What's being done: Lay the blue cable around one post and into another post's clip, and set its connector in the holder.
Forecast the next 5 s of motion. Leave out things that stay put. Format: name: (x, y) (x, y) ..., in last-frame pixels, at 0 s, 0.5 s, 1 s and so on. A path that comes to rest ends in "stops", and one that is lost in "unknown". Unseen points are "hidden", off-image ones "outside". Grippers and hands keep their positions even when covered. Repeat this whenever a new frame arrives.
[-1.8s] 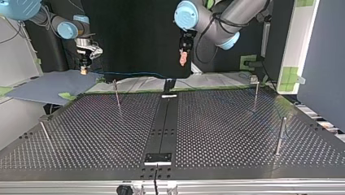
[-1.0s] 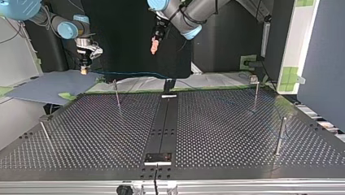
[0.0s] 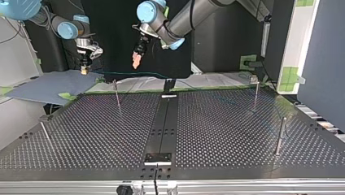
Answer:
robot's left gripper: (136, 58) (132, 59) (136, 68) (135, 60) (132, 65) (131, 69) (131, 70) (130, 77) (123, 75) (128, 76) (129, 77)
robot's right gripper: (86, 71) (86, 71) (87, 71) (87, 70) (87, 70) (86, 70) (86, 69) (83, 69) (78, 70) (76, 70) (77, 73)

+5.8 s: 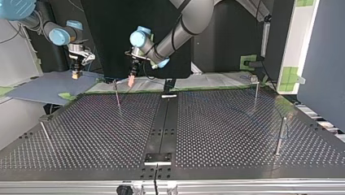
robot's left gripper: (131, 80) (132, 80) (134, 82) (134, 82) (129, 77) (131, 80) (133, 83) (133, 87) (135, 86) (134, 86) (138, 81)

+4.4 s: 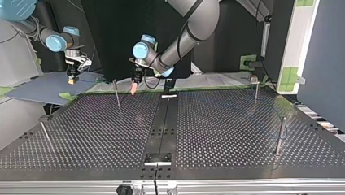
blue cable: (195, 99) (195, 98) (195, 97) (195, 97) (195, 98) (195, 98) (194, 94) (193, 91) (193, 92) (192, 95) (191, 97)
robot's left gripper: (134, 86) (137, 81) (137, 81) (136, 80) (136, 80) (136, 82) (127, 79) (124, 76) (122, 74) stops
robot's right gripper: (74, 80) (74, 80) (74, 79) (74, 79) (74, 80) (74, 80) (73, 80) (73, 79) (73, 79) (71, 79) (66, 78)

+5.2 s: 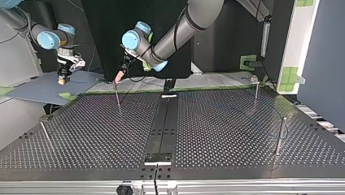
robot's left gripper: (121, 74) (131, 71) (129, 70) (132, 72) (141, 76) (150, 74) (166, 77) (188, 78) (205, 78) (224, 85) (248, 94)

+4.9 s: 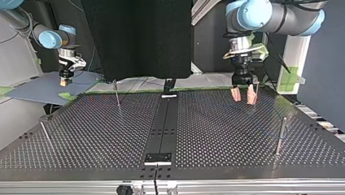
blue cable: (191, 96) (191, 96) (191, 96) (191, 96) (191, 96) (191, 96) (190, 97) (189, 97) (187, 97) (181, 102) (172, 101)
robot's left gripper: (242, 93) (263, 97) (283, 111) (282, 118) (278, 118) (280, 125) (278, 126) stops
robot's right gripper: (66, 82) (66, 82) (66, 82) (66, 82) (66, 82) (67, 82) (66, 82) (60, 84) (58, 85) (47, 95) (29, 101)

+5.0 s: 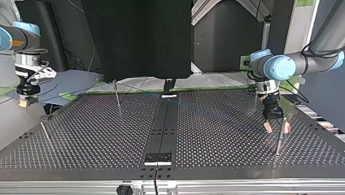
robot's right gripper: (29, 101) (40, 100) (41, 102) (41, 107) (41, 110) (41, 112) (45, 112) stops

